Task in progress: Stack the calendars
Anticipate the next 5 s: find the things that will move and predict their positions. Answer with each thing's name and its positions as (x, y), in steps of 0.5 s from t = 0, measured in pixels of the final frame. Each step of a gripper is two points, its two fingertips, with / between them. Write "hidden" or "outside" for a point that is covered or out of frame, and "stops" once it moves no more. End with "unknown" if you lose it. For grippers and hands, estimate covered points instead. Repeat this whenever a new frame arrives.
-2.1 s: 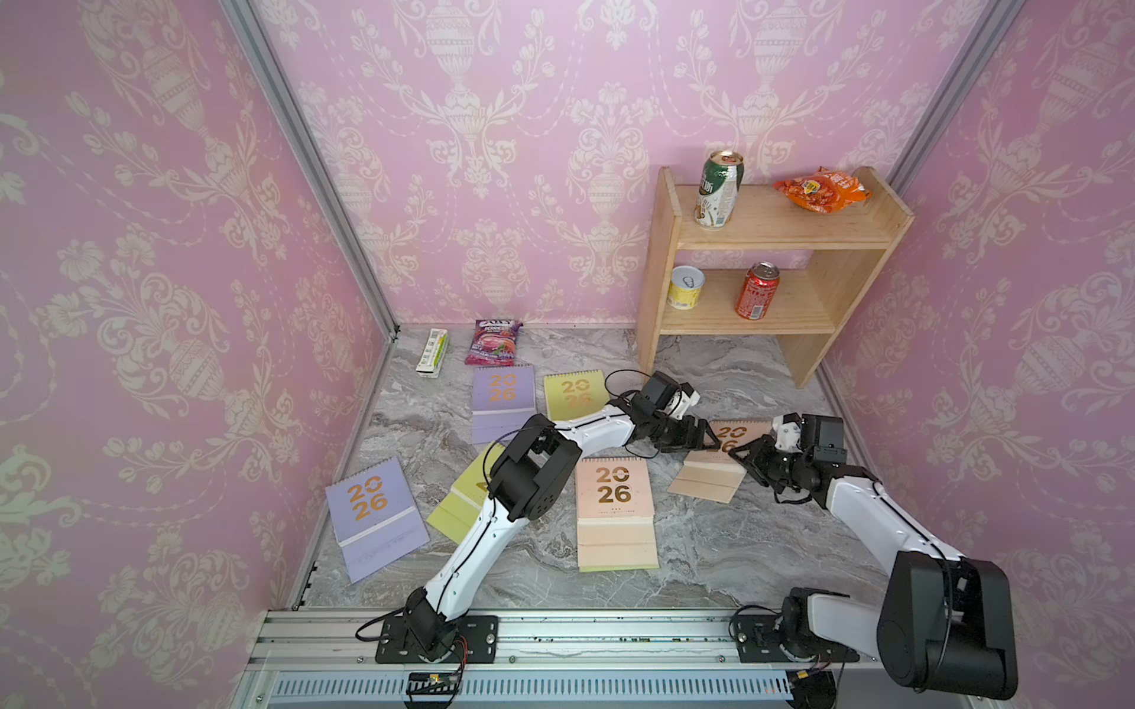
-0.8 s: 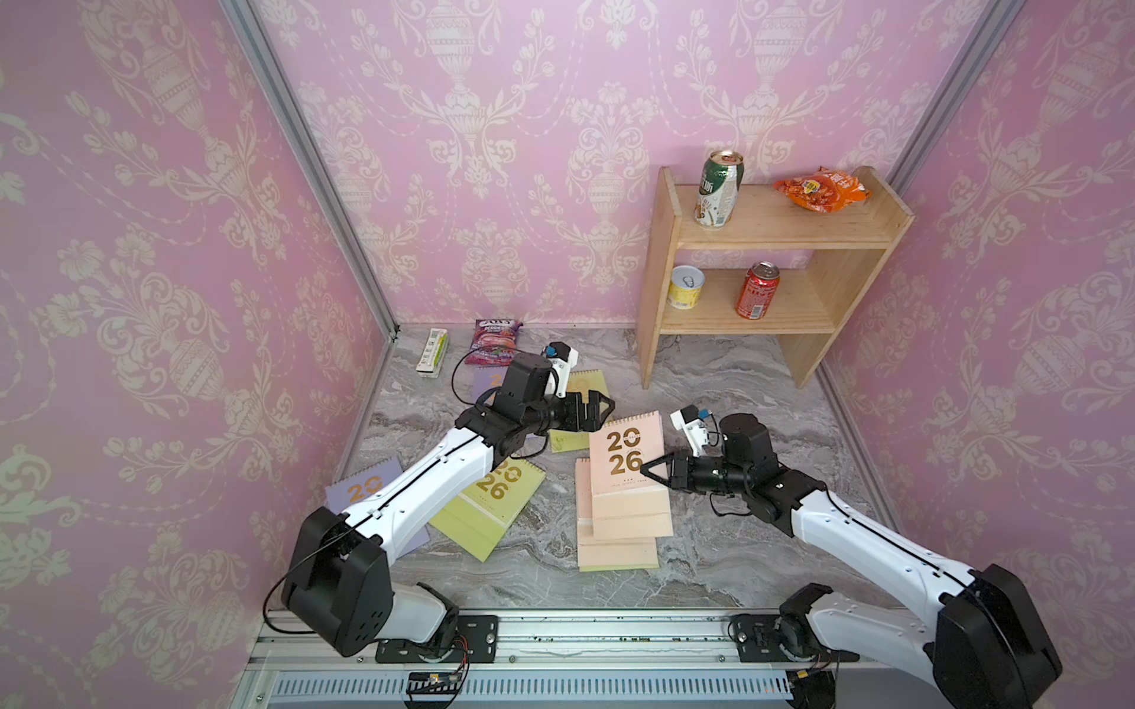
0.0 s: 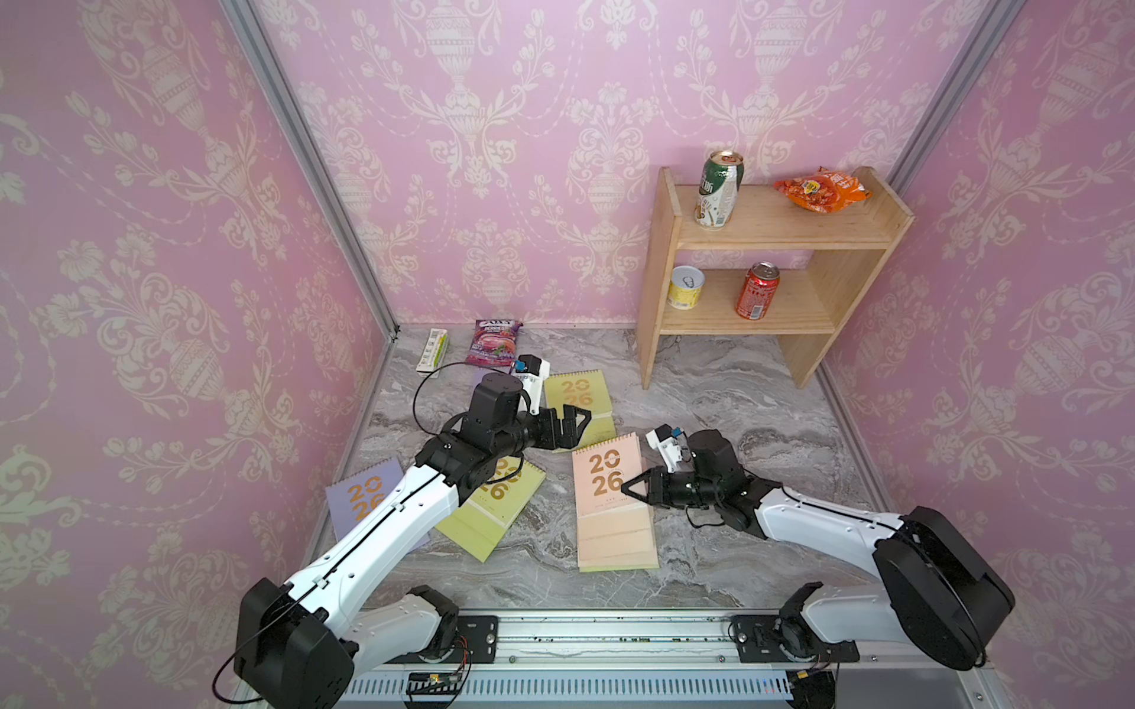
robot's left gripper: (549, 413)/(589, 416) (547, 416)/(587, 419) (545, 420)/(585, 422) (544, 477)/(586, 479) (552, 498)/(594, 500) (560, 501)/(602, 503) (569, 501)/(611, 503) (575, 501)/(617, 503) (572, 479)/(615, 482) (543, 424)/(584, 419) (542, 411)/(578, 403)
robot's right gripper: (622, 488)/(624, 489) (623, 490)/(630, 493) (632, 496)/(647, 499) (640, 494)/(674, 500) (644, 493)/(680, 501) (645, 492)/(681, 501) (645, 493)/(680, 501) (644, 495)/(678, 503) (643, 489)/(678, 496) (614, 432)/(647, 436) (596, 404)/(628, 407)

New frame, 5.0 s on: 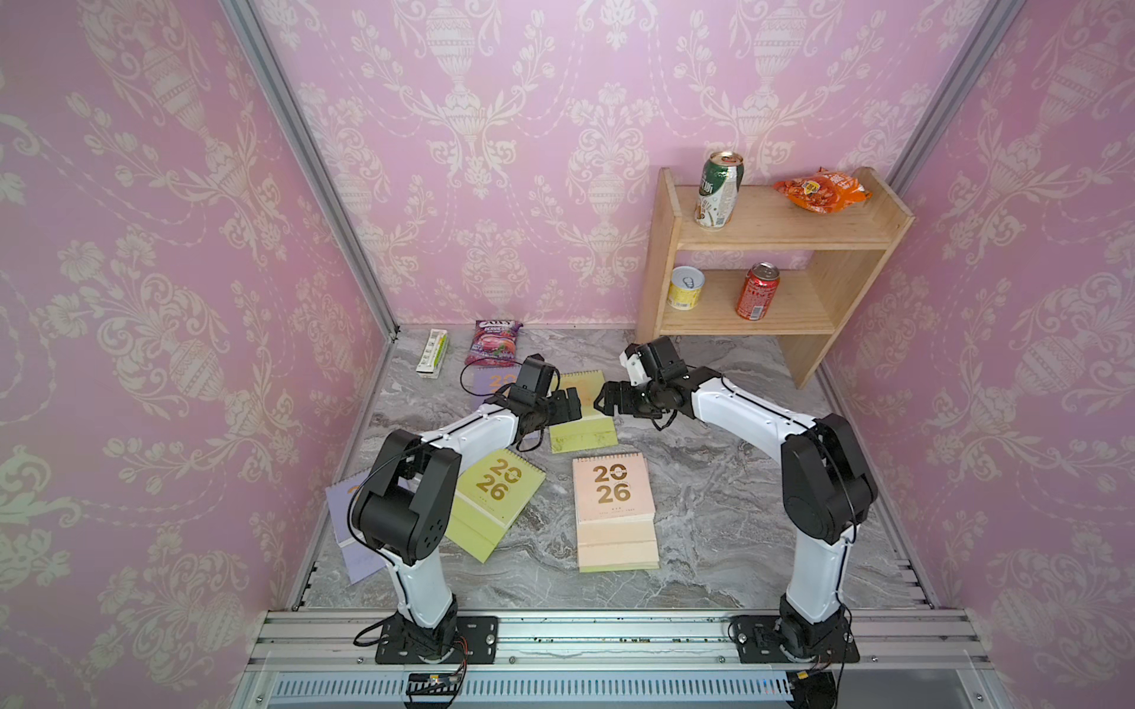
yellow-green 2026 calendar: (580, 409) (580, 409) (580, 409) (583, 409) (584, 405) (584, 400) (584, 395) (582, 381) (585, 408) (592, 420) (594, 426)
robot's left gripper: (542, 411)/(578, 403) (538, 402)/(571, 391) (545, 404)/(576, 393) (550, 403)/(578, 391) (555, 401)/(578, 390) (571, 392)/(589, 383) (576, 390)/(579, 388) (572, 376)/(576, 375) (574, 403)/(577, 402) (580, 416)/(583, 416) (582, 421)/(585, 421)
robot's right gripper: (596, 404)/(628, 407) (587, 401)/(617, 405) (588, 406)/(617, 410) (585, 403)/(611, 408) (588, 402)/(613, 408) (584, 403)/(607, 410) (587, 404)/(611, 410) (620, 395)/(644, 401) (627, 420)/(643, 425) (612, 430)/(624, 431) (600, 433)/(605, 434)

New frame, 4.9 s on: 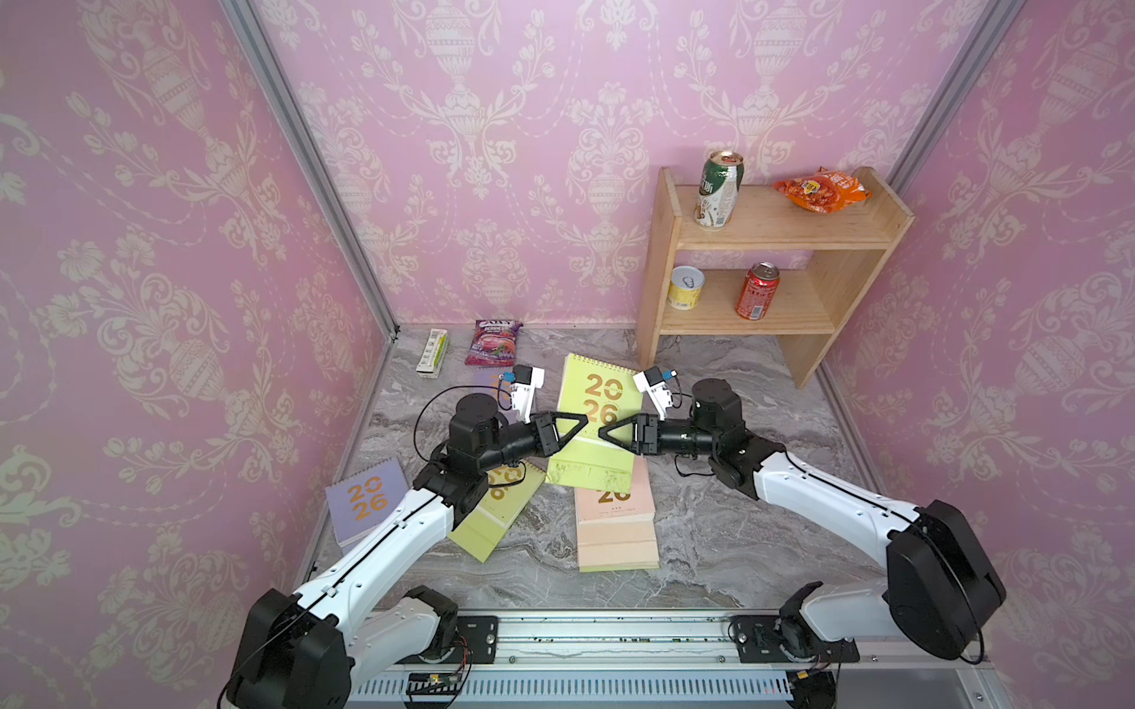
yellow-green 2026 calendar: (594, 424) (592, 438) (626, 477) (626, 490) (623, 500) (618, 504) stops
robot's left gripper: (584, 419)/(586, 419) (568, 433)/(593, 432) (539, 437)/(574, 438) stops
robot's right gripper: (599, 432)/(607, 433) (603, 439)/(604, 439) (634, 477)/(636, 477) (636, 496)/(638, 496) (629, 503)/(631, 504) (622, 503)/(625, 503) (624, 503)/(630, 505) (627, 503)/(640, 506) (643, 505)/(658, 507) stops

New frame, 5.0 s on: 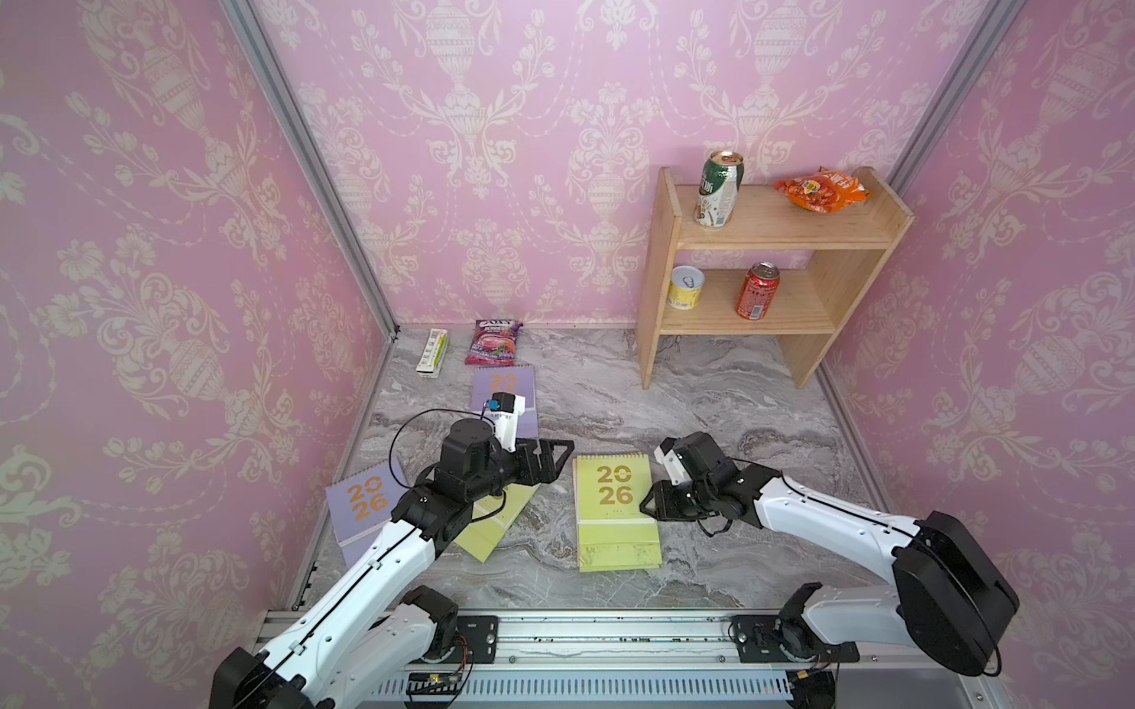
yellow-green 2026 calendar: (488, 502) (488, 502) (488, 502) (488, 502) (486, 500) (485, 499) (487, 496) (495, 490) (502, 484) stops
robot's left gripper: (537, 443)/(573, 446) (506, 447)/(544, 441) (468, 455)/(500, 432) (455, 466)/(484, 439) (455, 472)/(485, 447) (457, 468)/(487, 443) (464, 469)/(489, 446) (467, 472)/(490, 450) (469, 462)/(487, 444) stops
robot's right gripper: (641, 508)/(655, 509) (635, 493)/(655, 493) (557, 506)/(582, 500) (504, 515)/(536, 511) (501, 516)/(533, 515) (505, 502)/(536, 504) (502, 482)/(532, 487) (510, 467)/(537, 471) stops

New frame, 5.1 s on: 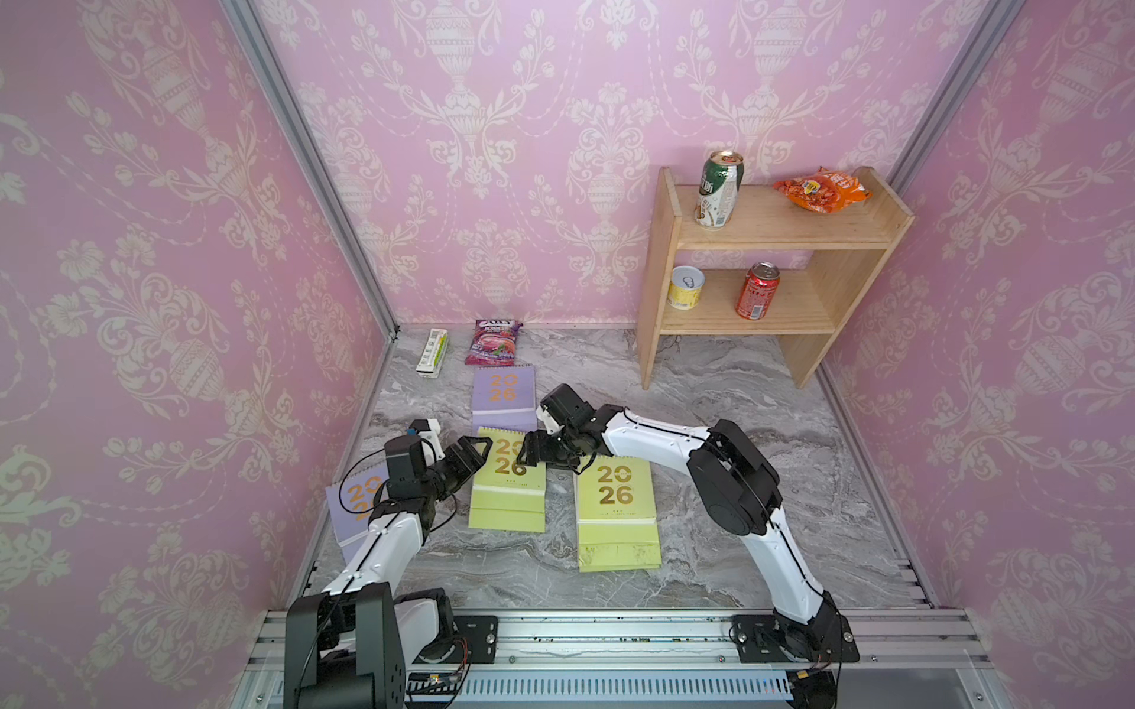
robot's left gripper: (474, 459)/(492, 441) (476, 472)/(493, 455) (477, 494)/(498, 471) (469, 488)/(493, 465) (468, 491)/(492, 468) (469, 497)/(493, 473) (475, 491)/(497, 470) (473, 476)/(494, 457) (474, 466)/(491, 452) (476, 462)/(490, 448) (491, 467)/(501, 457)
robot's right gripper: (516, 461)/(542, 464) (512, 436)/(536, 440) (496, 432)/(519, 435) (504, 442)/(530, 443) (516, 451)/(543, 449) (514, 460)/(541, 458) (512, 460)/(536, 460) (515, 454)/(535, 457) (517, 453)/(536, 457) (517, 451)/(535, 455) (503, 444)/(519, 447)

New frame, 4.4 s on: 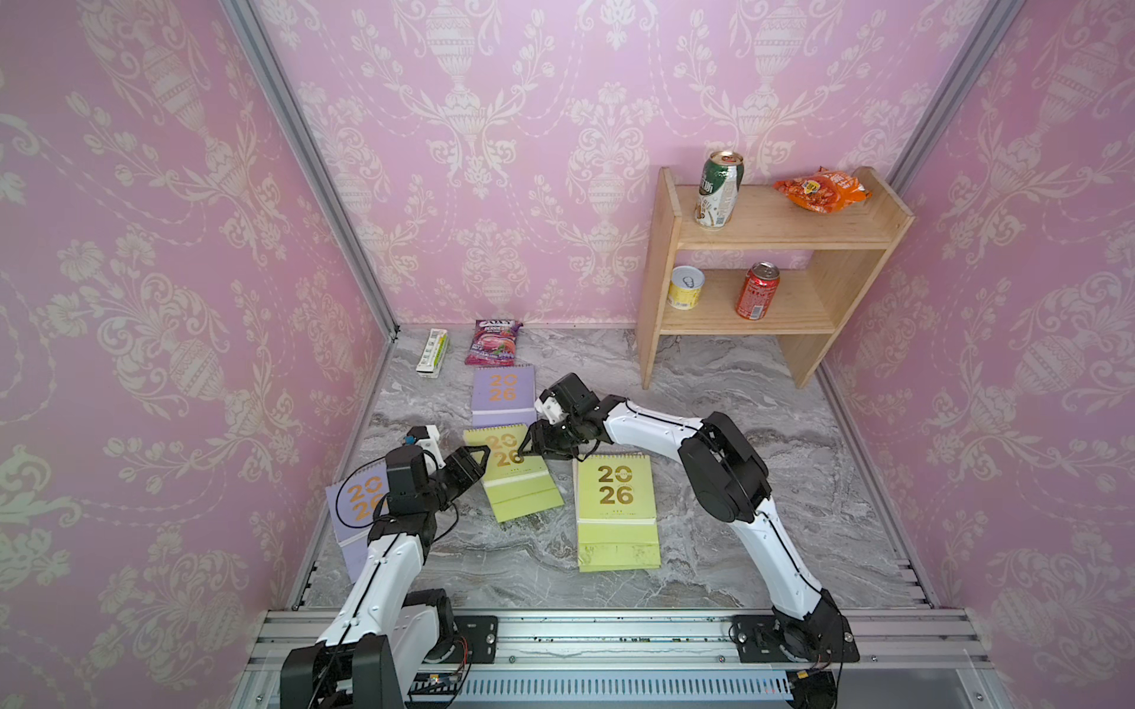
yellow-green 2026 calendar: (513, 471) (507, 466) (501, 461) (510, 445) (530, 428) (548, 431) (565, 432) (574, 432) (610, 461) (625, 489) (623, 497)
robot's left gripper: (475, 463)/(490, 449) (489, 468)/(502, 455) (494, 464)/(497, 461) (499, 450)/(501, 447) (527, 429)/(529, 428) (545, 432)/(546, 431) (560, 435)/(561, 434) (564, 434)/(570, 432) (546, 426)/(570, 423) (536, 431)/(566, 426) (537, 430)/(566, 426)
robot's right gripper: (517, 453)/(535, 456) (503, 445)/(519, 447) (504, 443)/(520, 445) (533, 417)/(548, 418) (577, 427)/(588, 427) (586, 436)/(596, 437) (583, 431)/(590, 431) (584, 429)/(585, 429) (626, 450)/(627, 451) (637, 491)/(639, 491) (630, 493)/(632, 493)

